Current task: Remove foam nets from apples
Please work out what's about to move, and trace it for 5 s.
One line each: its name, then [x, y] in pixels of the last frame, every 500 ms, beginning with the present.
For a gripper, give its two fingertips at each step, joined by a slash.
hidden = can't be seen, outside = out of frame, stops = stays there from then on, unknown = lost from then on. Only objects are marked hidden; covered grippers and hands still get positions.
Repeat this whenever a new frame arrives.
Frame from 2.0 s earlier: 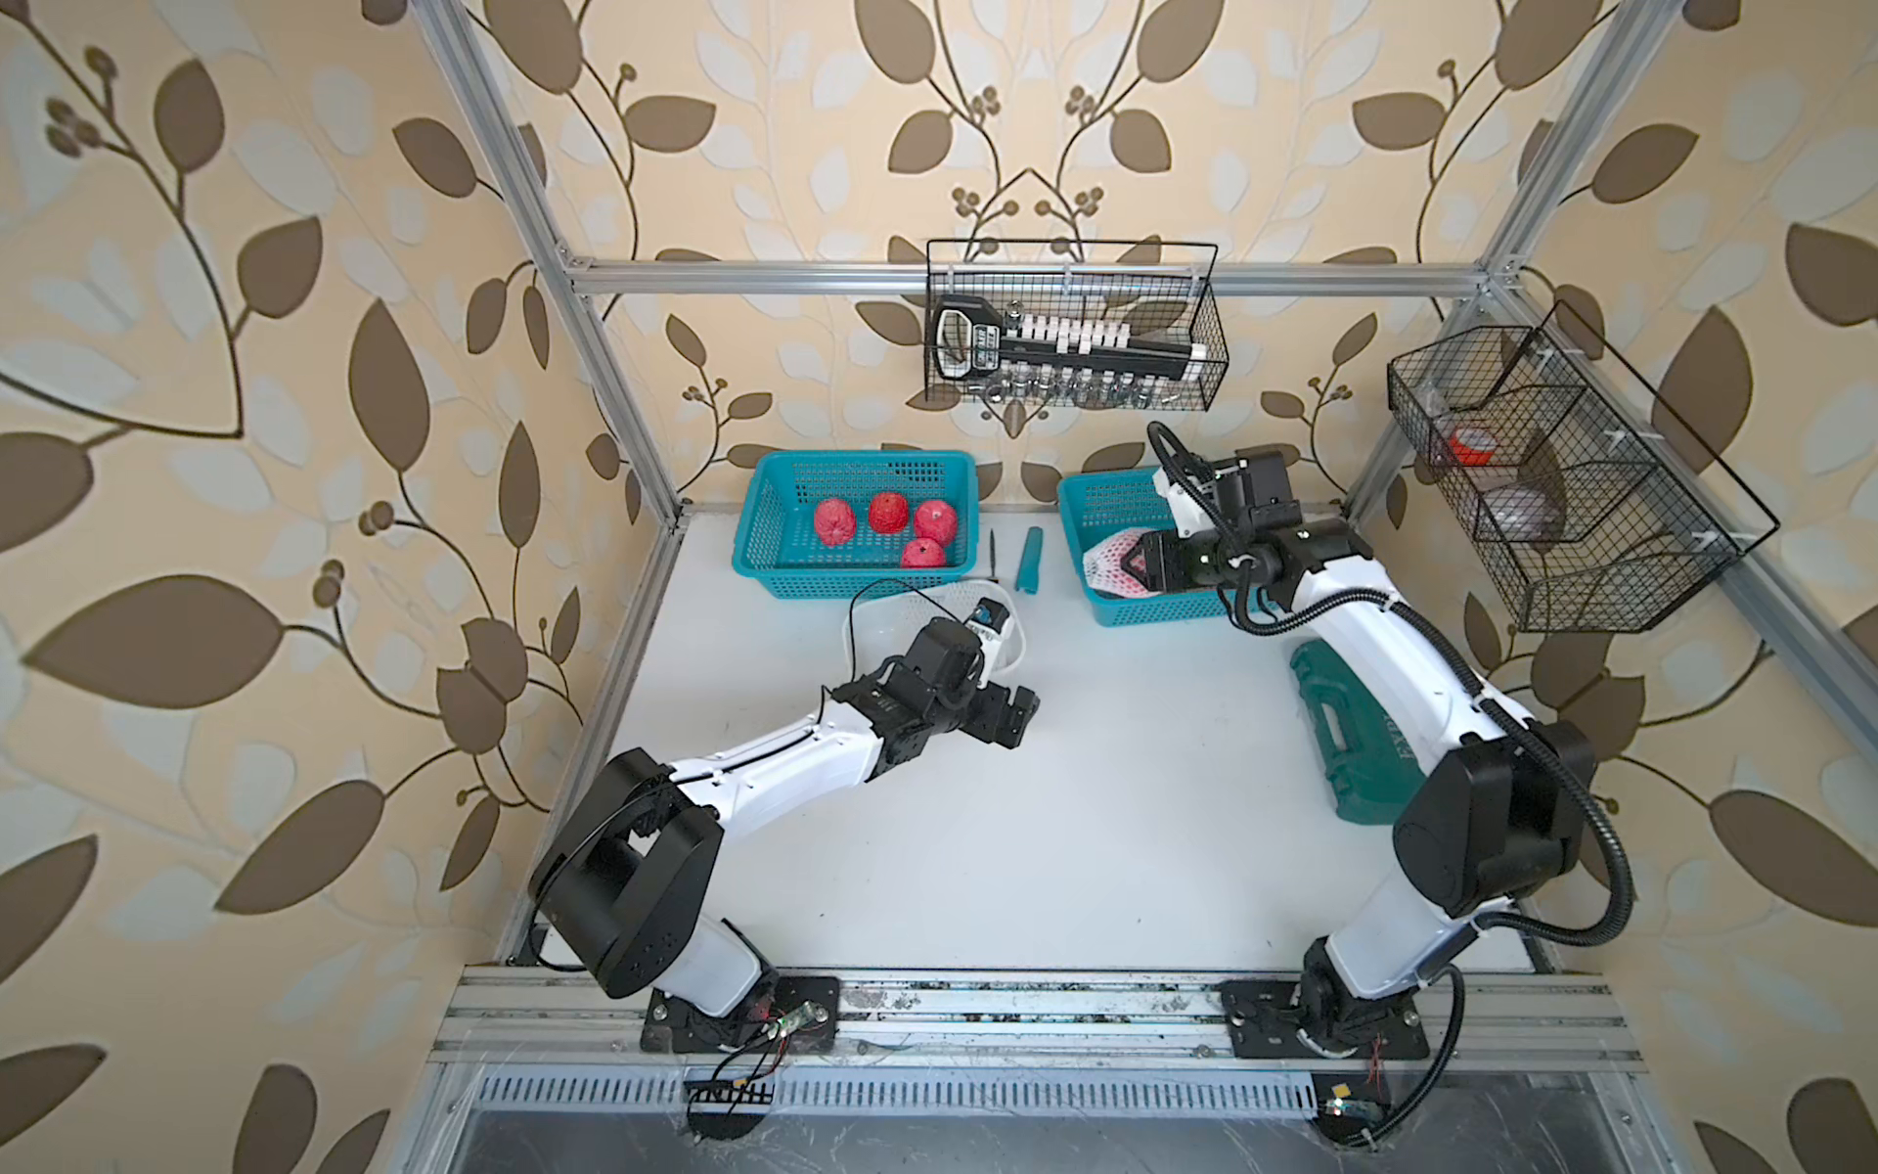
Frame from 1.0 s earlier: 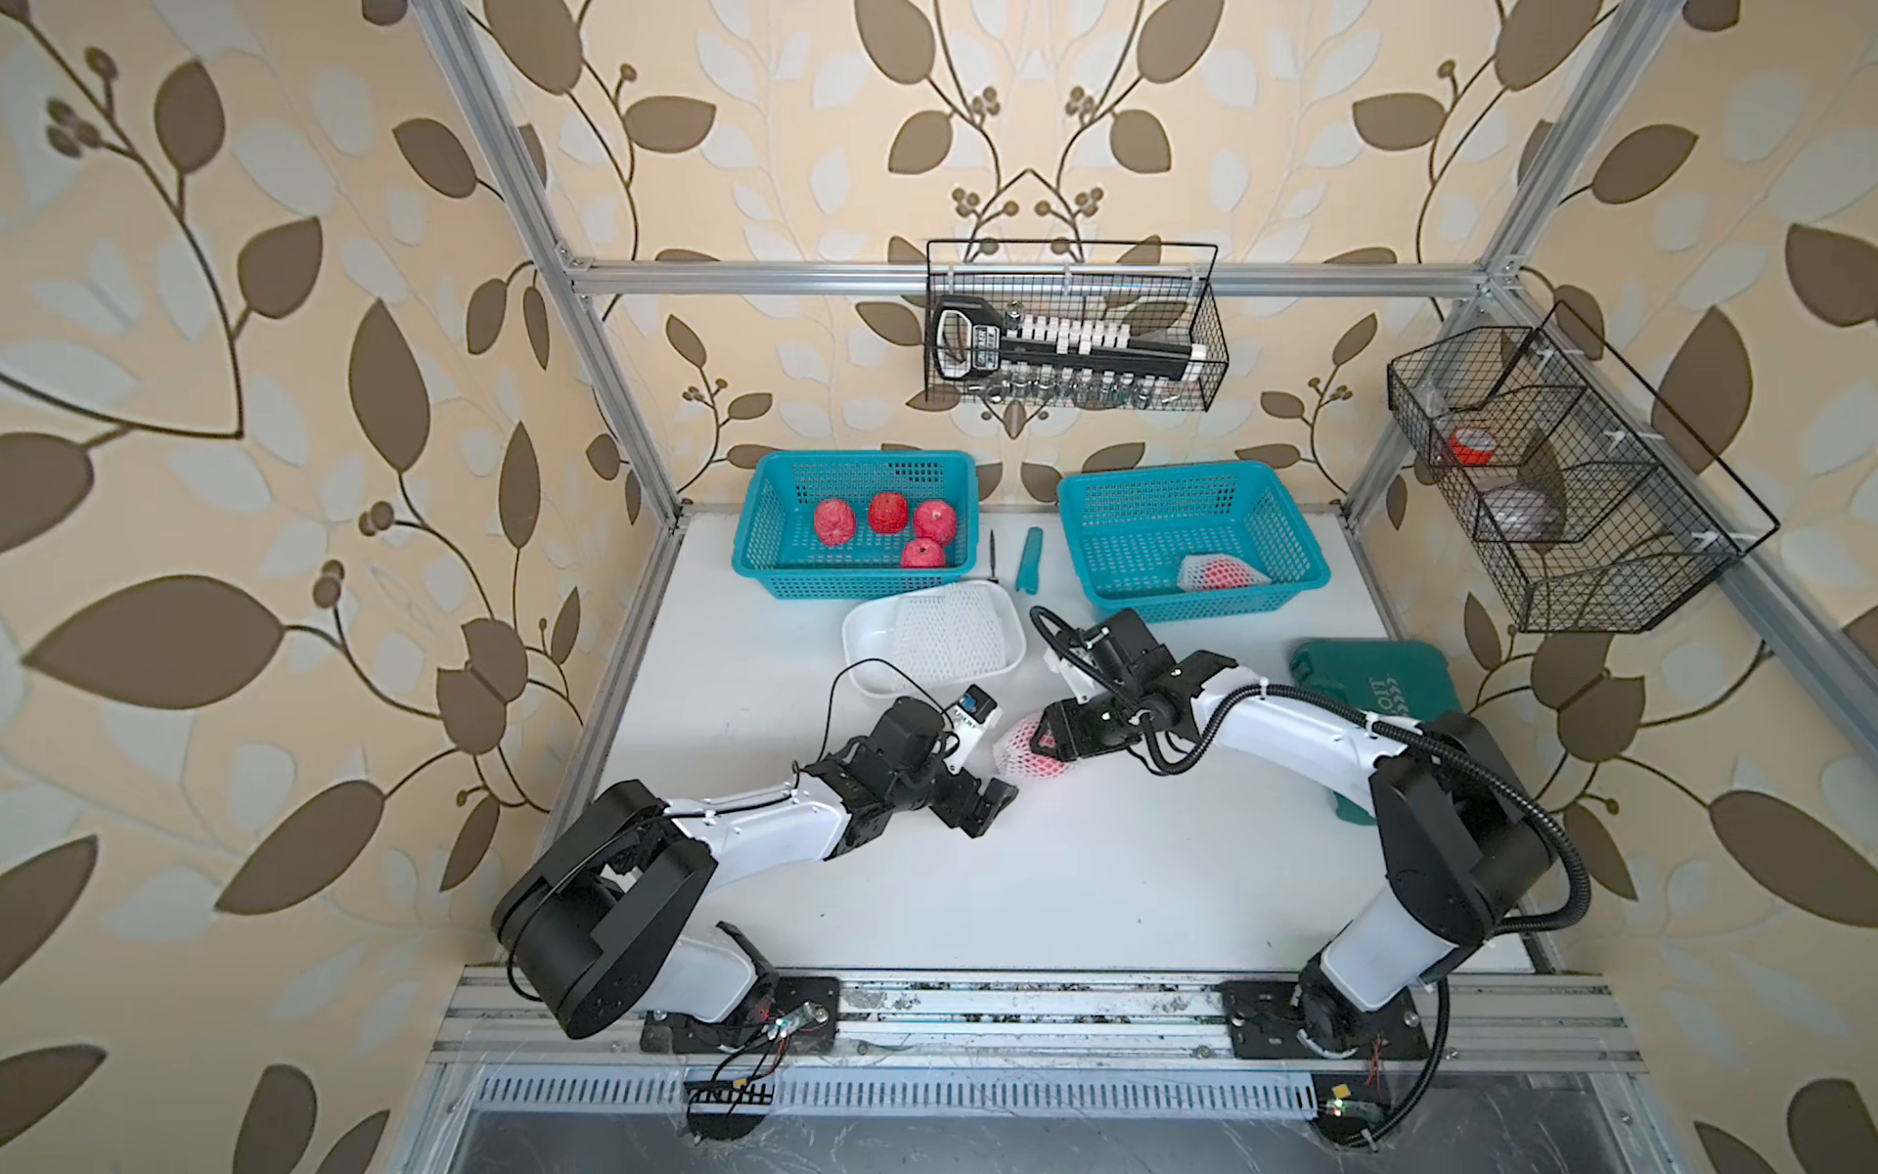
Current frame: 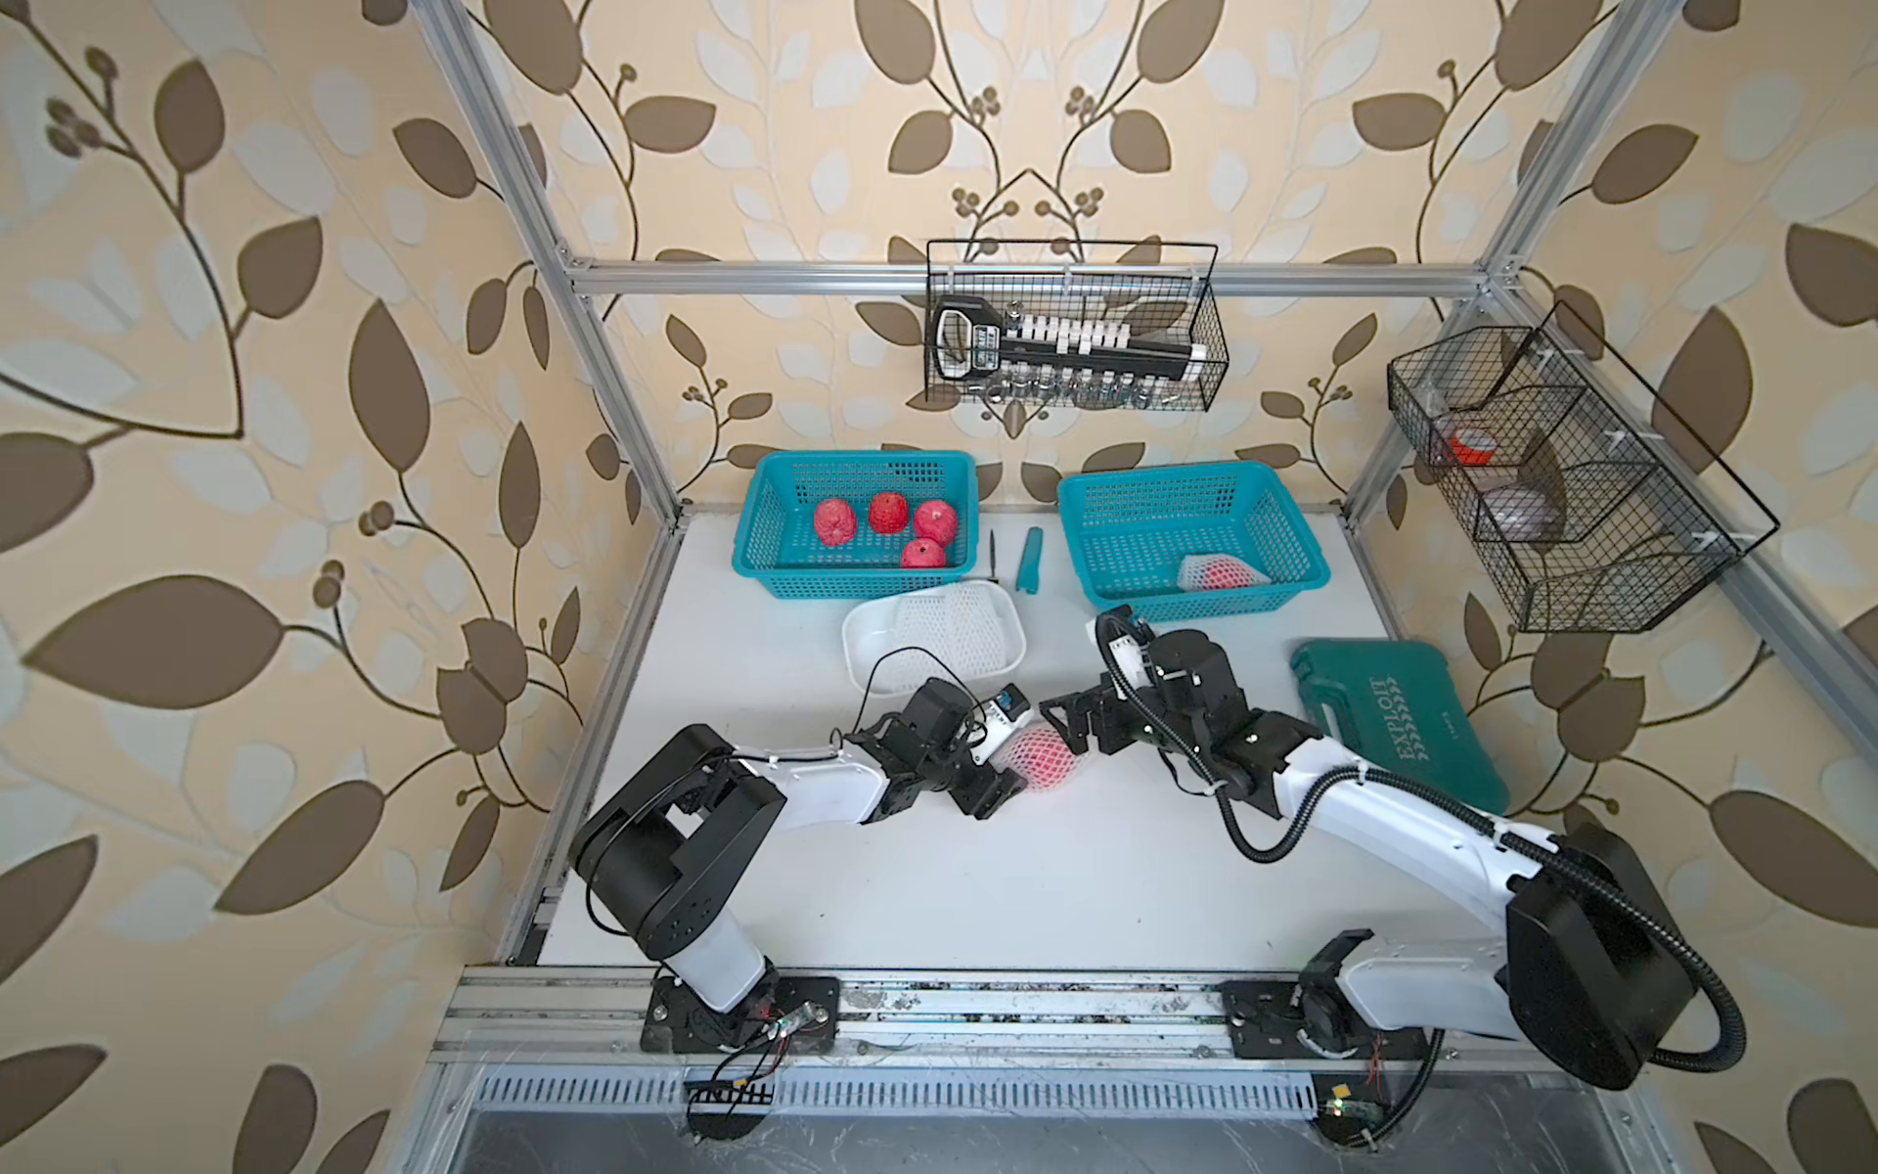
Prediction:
robot's left gripper: [990, 746]/[1023, 785] [995, 759]/[1013, 779] [995, 753]/[1007, 763] [971, 743]/[1017, 784] [985, 749]/[1028, 784] [1001, 763]/[1023, 782] [997, 763]/[1008, 773] [962, 728]/[993, 745] [978, 738]/[1009, 751] [998, 746]/[1018, 755] [1011, 747]/[1026, 754]
robot's right gripper: [1042, 708]/[1100, 681] [1071, 700]/[1136, 675] [1091, 687]/[1161, 669] stops

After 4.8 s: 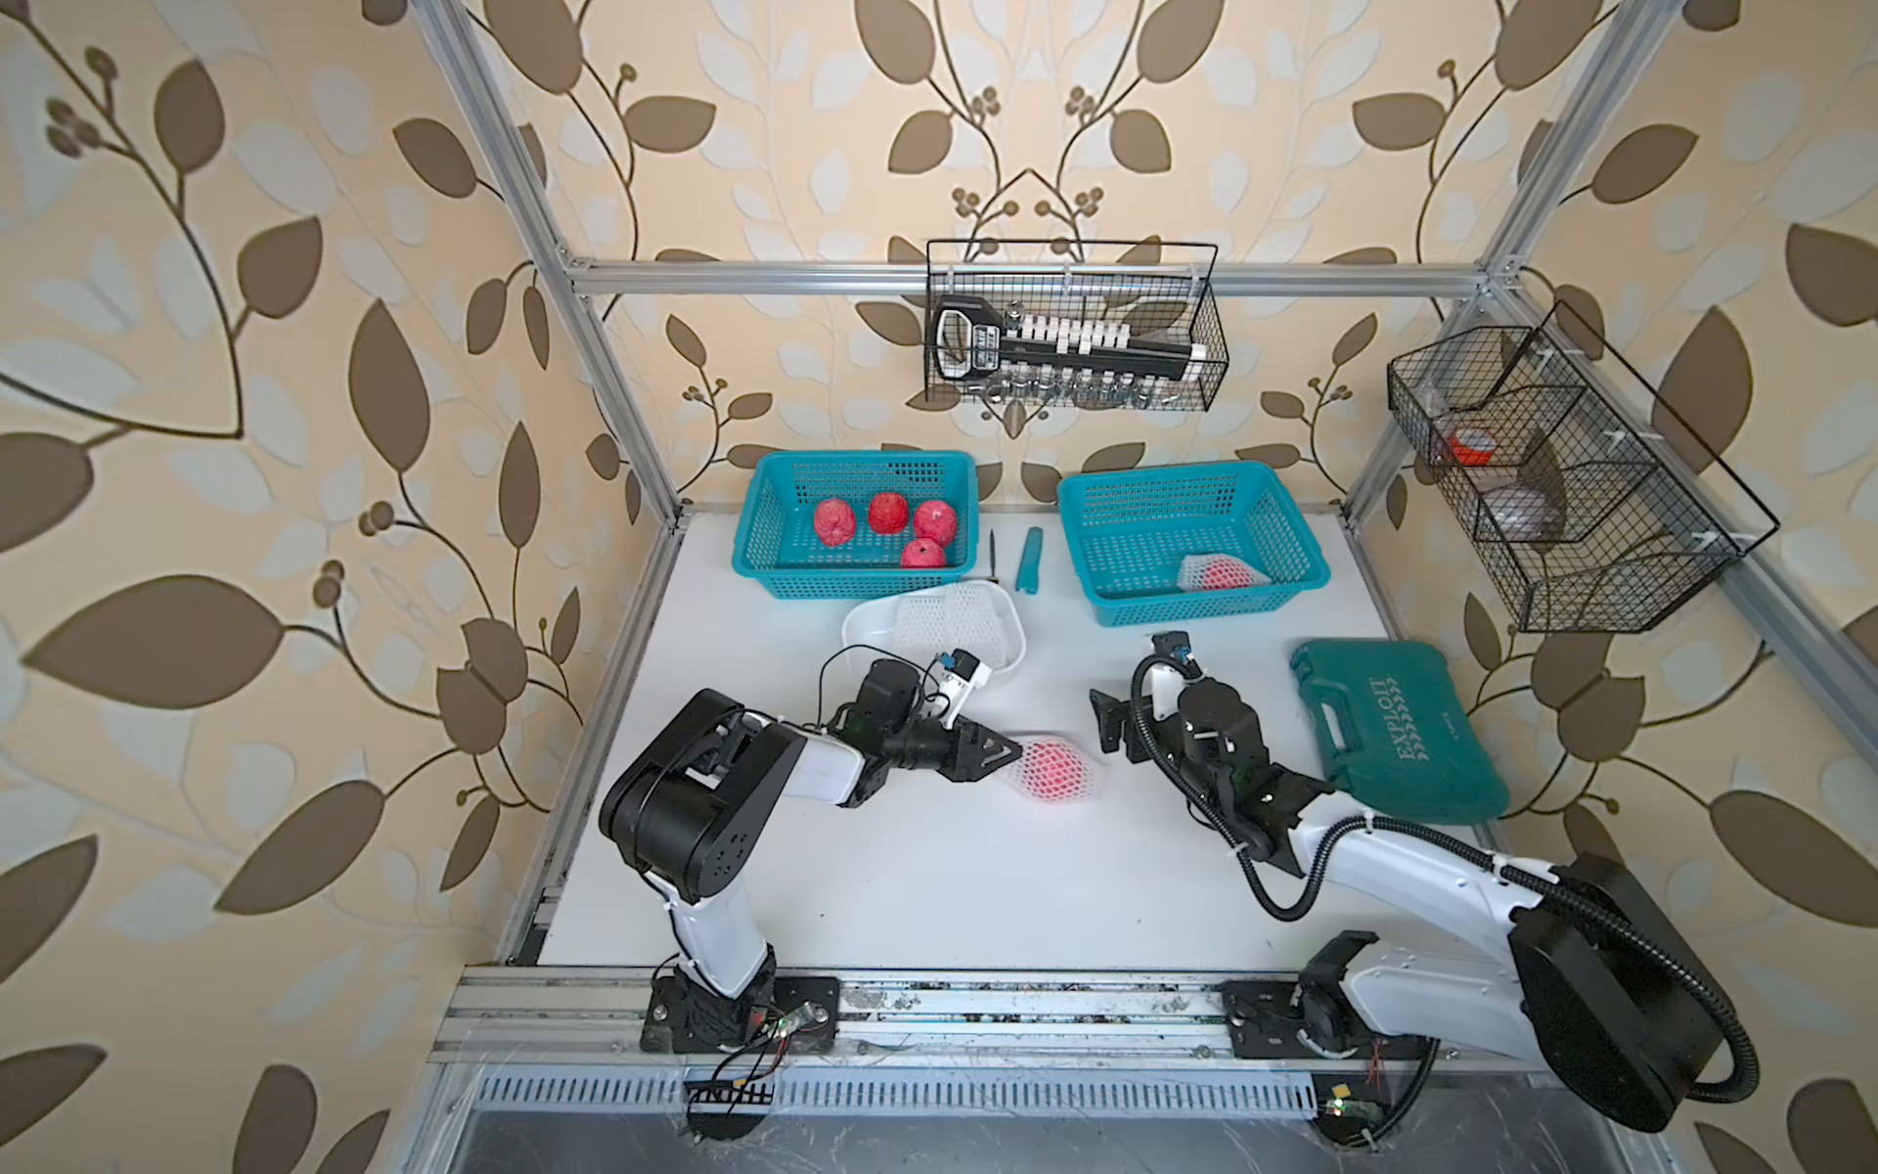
pinkish-red apple: [1051, 772] [1054, 772] [1044, 770] [1017, 752] [1022, 768] [1059, 798] [1066, 807] [1071, 813] [1061, 797] [1045, 771] [1041, 764]
white foam net: [1053, 769] [1057, 769] [1042, 765] [1013, 748] [1021, 763] [1056, 792] [1063, 801] [1068, 807] [1059, 790] [1045, 763] [1030, 707]
robot's left gripper: [1007, 746]/[1021, 753] [1017, 750]/[1024, 753] [1018, 750]/[1019, 751] [1018, 736]/[1019, 737] [1018, 751]/[1019, 752] [1049, 776]/[1056, 783] [1049, 732]/[1079, 768] [1047, 737]/[1092, 790] [1065, 772]/[1082, 794] [1044, 752]/[1046, 754] [1046, 727]/[1048, 729]

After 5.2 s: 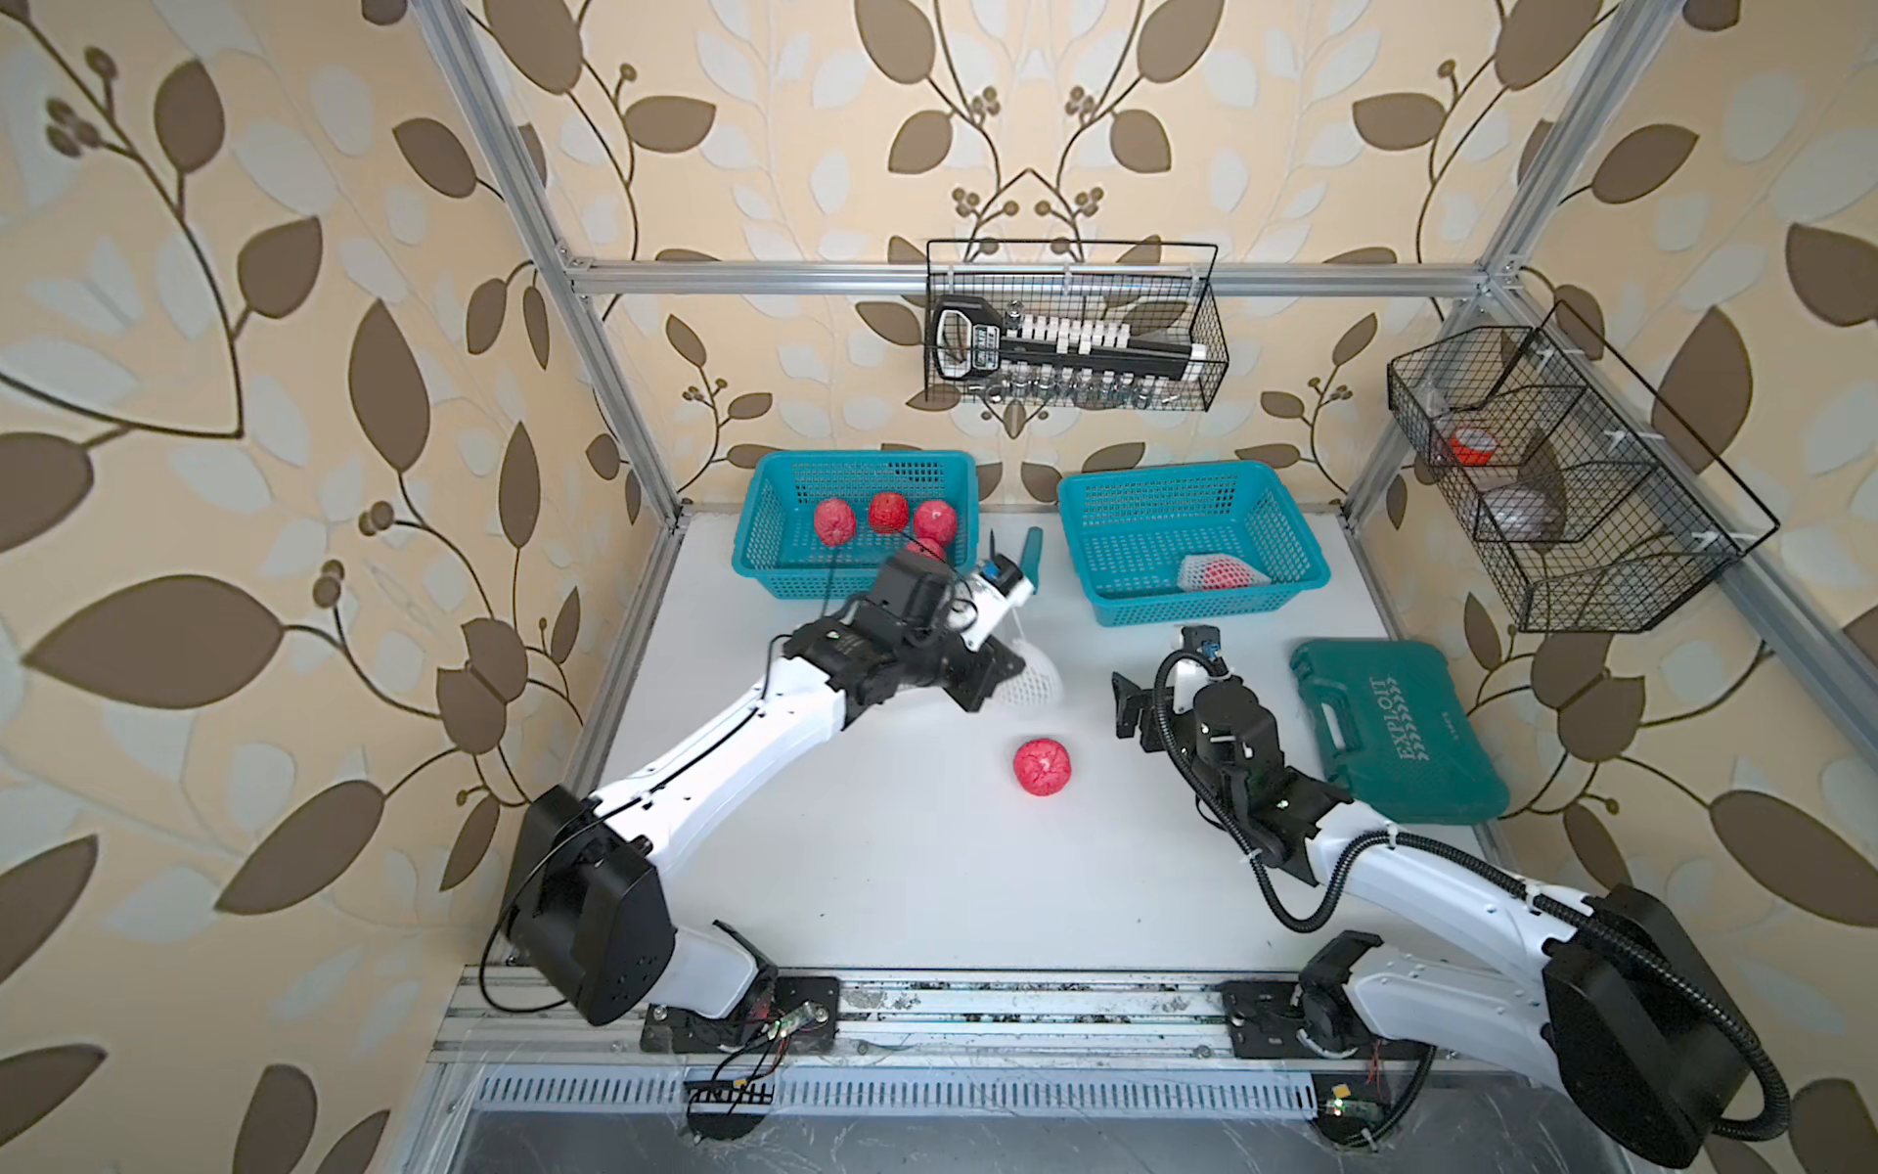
white foam net: [1024, 678] [901, 587] [920, 604] [919, 623] [917, 625] stops
robot's left gripper: [1018, 665]/[1019, 666] [887, 576]/[889, 575] [903, 577]/[904, 577] [898, 620]/[909, 612] [852, 638]/[886, 624] [872, 609]/[904, 607] [887, 622]/[915, 623] [906, 647]/[932, 648] [905, 646]/[943, 648] [960, 624]/[1025, 651] [1015, 712]/[1071, 758]
robot's right gripper: [1116, 677]/[1190, 669] [1114, 680]/[1188, 672] [1111, 684]/[1184, 675] [1111, 684]/[1184, 675] [1110, 684]/[1184, 675] [1108, 685]/[1181, 676] [1108, 688]/[1180, 678] [1107, 688]/[1179, 678] [1107, 688]/[1180, 679] [1108, 691]/[1178, 675] [1136, 740]/[1202, 711]

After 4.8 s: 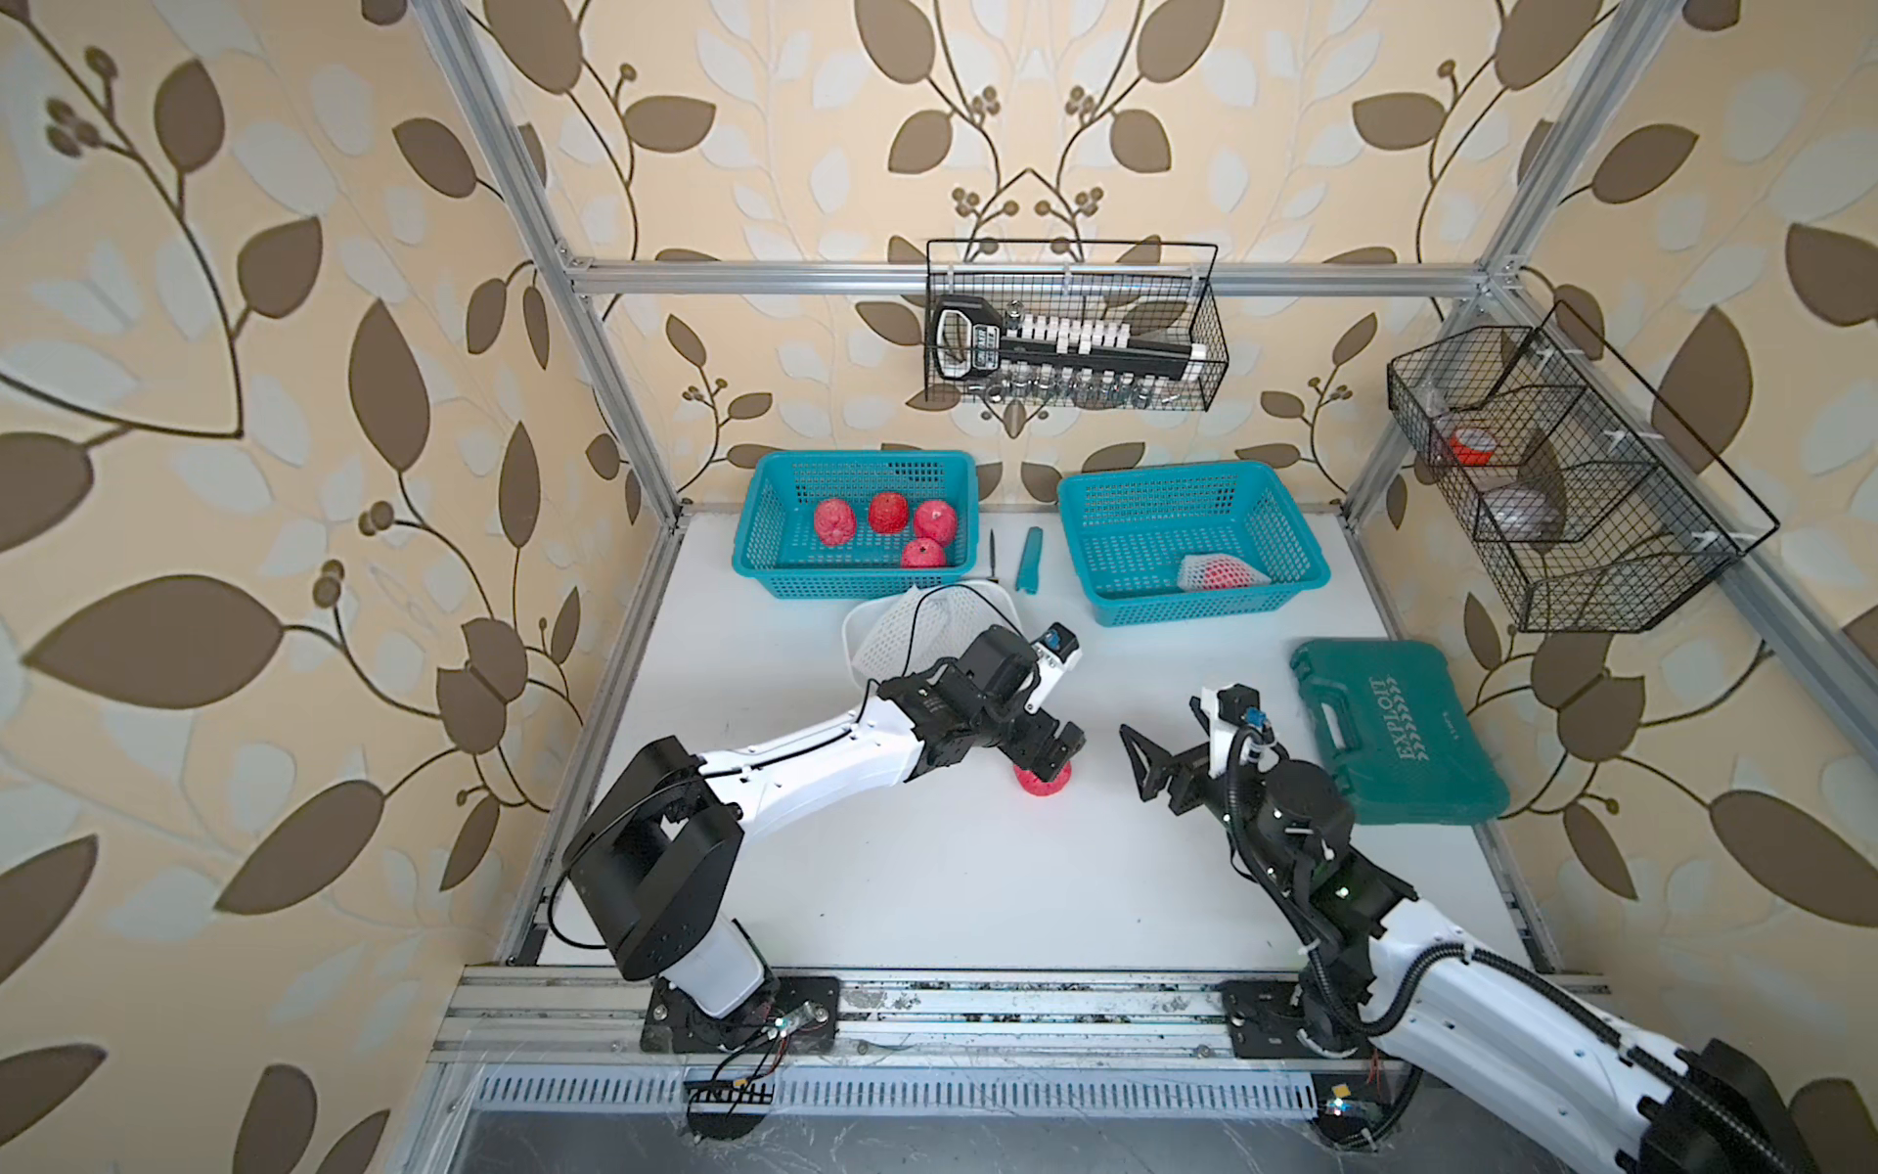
pinkish-red apple: [1042, 766] [1048, 766] hidden hidden hidden hidden hidden [869, 549] stops
robot's left gripper: [1020, 693]/[1077, 740] [1023, 737]/[1073, 782] [1026, 743]/[1057, 771] [844, 505]/[884, 510] [857, 542]/[892, 546] [861, 531]/[914, 539] [884, 502]/[949, 512] [989, 656]/[1051, 684] [984, 677]/[1045, 705] [986, 693]/[1045, 721] [987, 694]/[1045, 723]
robot's right gripper: [1122, 729]/[1188, 703] [1124, 740]/[1191, 713] [1130, 730]/[1199, 705] [1086, 686]/[1152, 659] [1097, 694]/[1165, 669] [1102, 693]/[1172, 672] [1188, 504]/[1258, 517] [1194, 512]/[1262, 518] [1193, 557]/[1256, 560] [1189, 570]/[1251, 572] [1189, 576]/[1235, 577]

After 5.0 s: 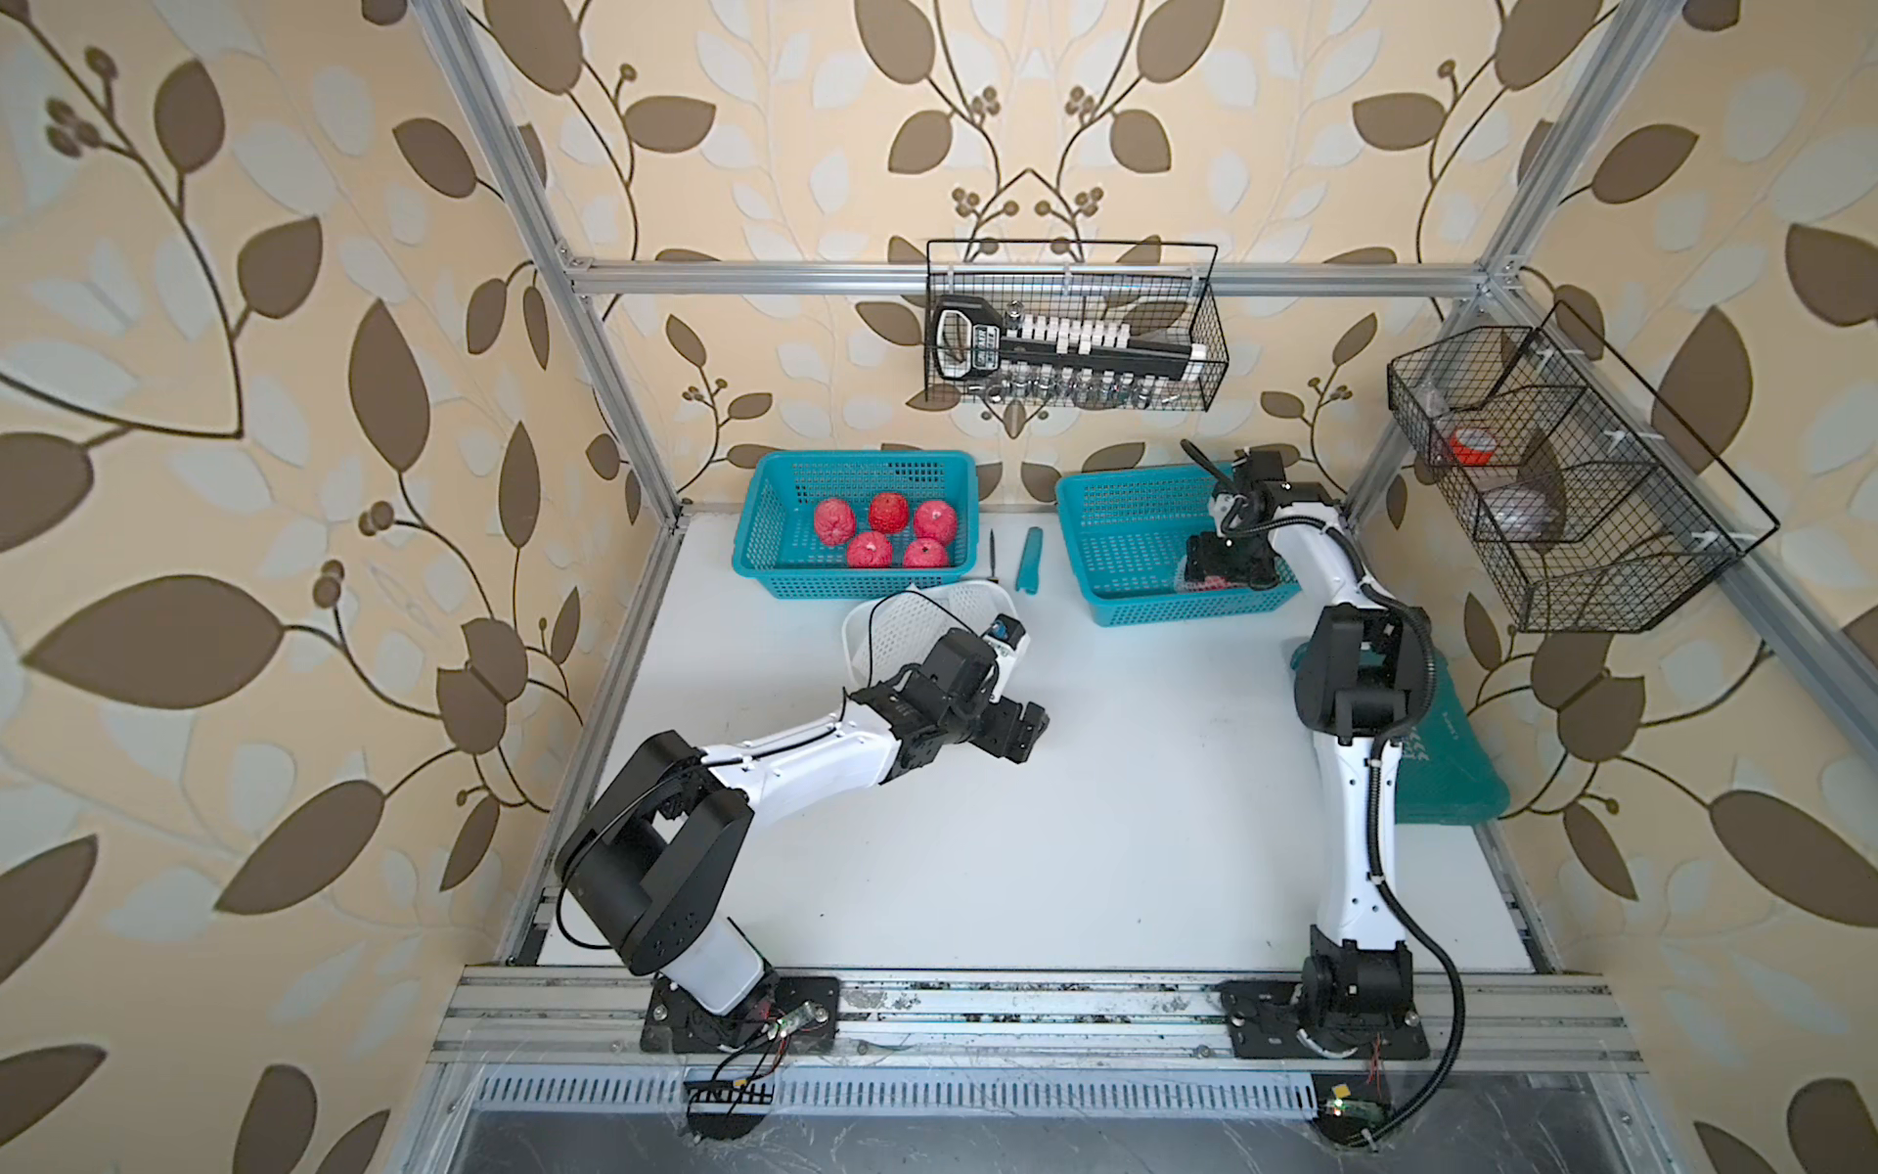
red apple: [1218, 575] [1222, 559] [1206, 563] [1120, 662] [1056, 748] [1042, 748] [1039, 748] stops
white foam net: [1218, 572] [1220, 554] [1203, 557] [1117, 658] [1053, 745] [1042, 748] stops
robot's left gripper: [987, 694]/[1045, 723] [984, 690]/[1042, 721] [977, 682]/[1036, 713] [960, 687]/[1021, 717] [914, 724]/[978, 750] [913, 718]/[977, 744] [967, 710]/[1018, 745] [969, 721]/[1020, 757] [966, 716]/[1018, 752] [947, 704]/[1005, 740] [933, 693]/[996, 726]
robot's right gripper: [1189, 576]/[1235, 577] [1192, 562]/[1233, 564] [1202, 524]/[1244, 527] [1135, 590]/[1177, 588] [1033, 749]/[1071, 734] [998, 740]/[1056, 717] [1082, 695]/[1115, 704] [1068, 722]/[1081, 732] [1064, 741]/[1068, 745] [1065, 724]/[1066, 724] [1045, 735]/[1047, 734]

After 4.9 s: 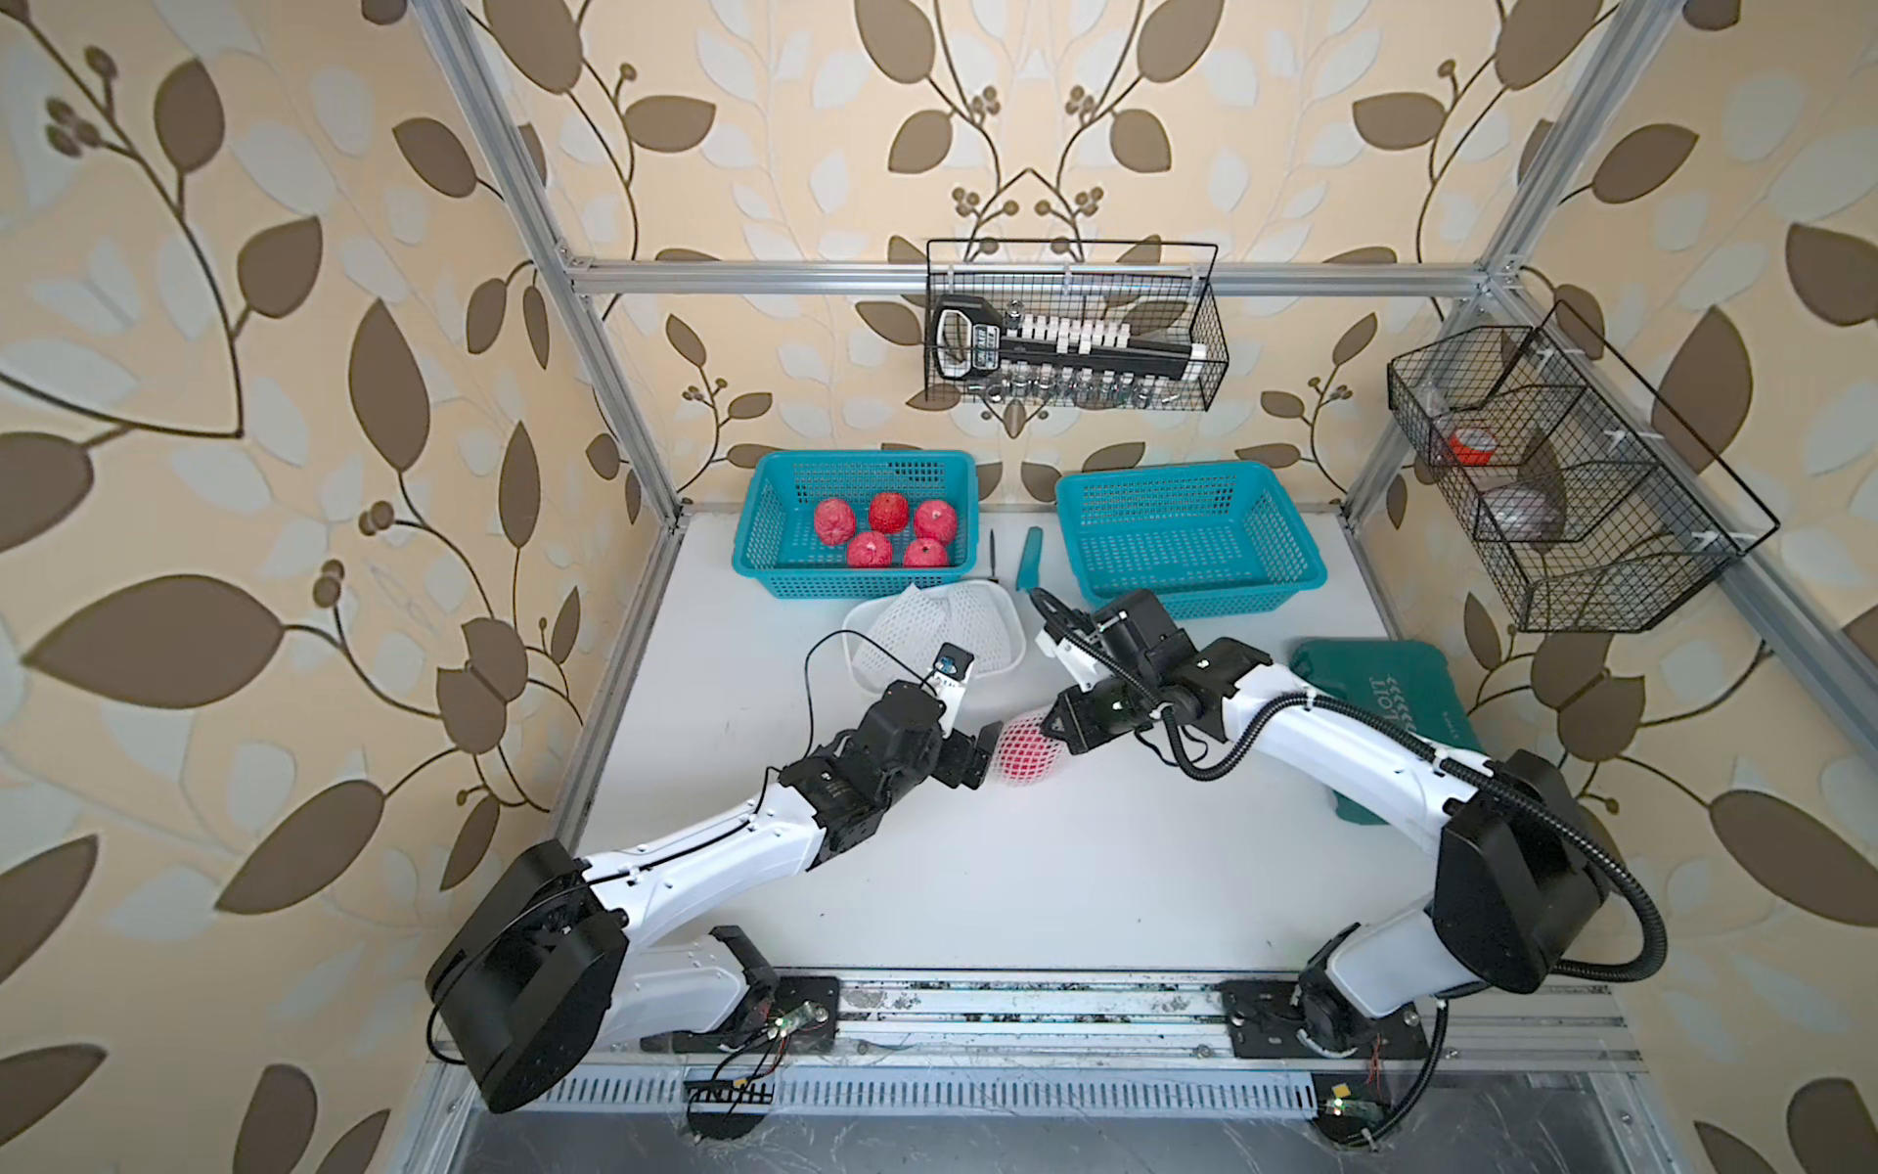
white foam net: [1027, 745] [1029, 743] [1030, 744] [1030, 745] [1027, 749] [1022, 742] [1023, 732] [1026, 729] [1016, 683] [941, 599] [933, 628]
robot's left gripper: [935, 693]/[998, 727] [925, 687]/[993, 720] [914, 691]/[983, 723] [905, 696]/[974, 726] [912, 704]/[979, 736] [907, 703]/[976, 735] [901, 693]/[971, 723] [901, 691]/[972, 723] [889, 668]/[961, 698] [820, 582]/[885, 584] [864, 559]/[900, 561]
robot's right gripper: [1044, 729]/[1046, 728] [1042, 727]/[1045, 726] [1018, 741]/[1020, 739] [988, 744]/[1042, 702] [1000, 737]/[1057, 705] [1024, 735]/[1027, 734] [1027, 707]/[1029, 706] [1030, 712]/[1032, 710] [1031, 691]/[1034, 690] [957, 578]/[959, 578] [923, 613]/[924, 613]

